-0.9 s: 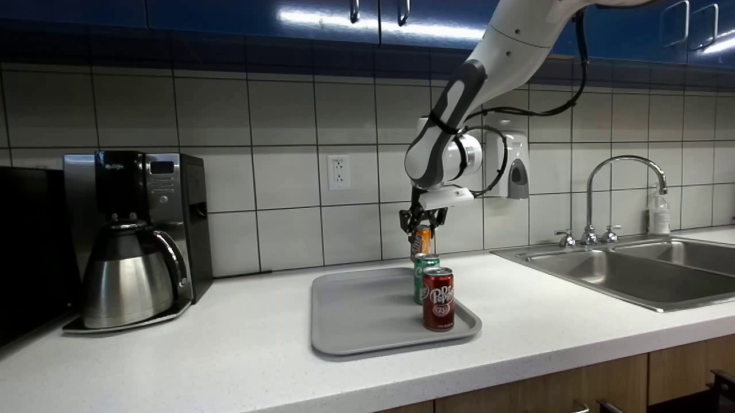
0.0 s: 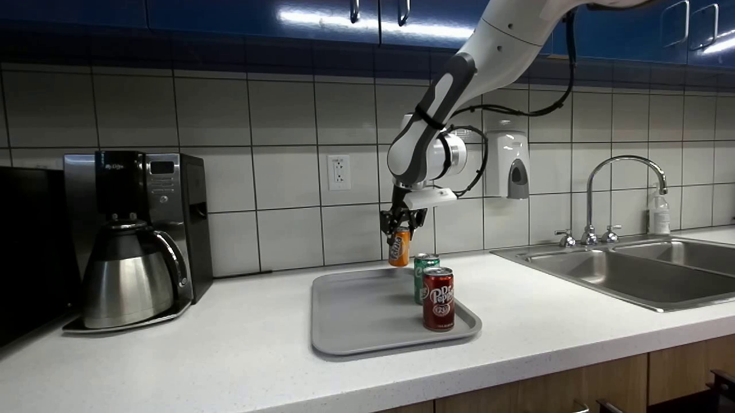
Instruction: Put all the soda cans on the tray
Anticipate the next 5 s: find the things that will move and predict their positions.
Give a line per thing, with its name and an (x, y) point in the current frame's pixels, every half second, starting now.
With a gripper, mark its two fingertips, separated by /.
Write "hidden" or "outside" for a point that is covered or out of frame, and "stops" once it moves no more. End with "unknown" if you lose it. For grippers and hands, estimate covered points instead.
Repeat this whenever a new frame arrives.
orange soda can: (399, 247) (395, 252) (395, 256) (395, 259) stops
gripper: (407, 239)/(391, 244) (404, 243)/(388, 248) (403, 248)/(388, 253) (404, 250)/(389, 255) (407, 246)/(386, 254) (407, 240)/(385, 248) (406, 229)/(384, 237) (408, 221)/(385, 229) (407, 215)/(383, 222) (407, 209)/(380, 216) (411, 195)/(380, 203)

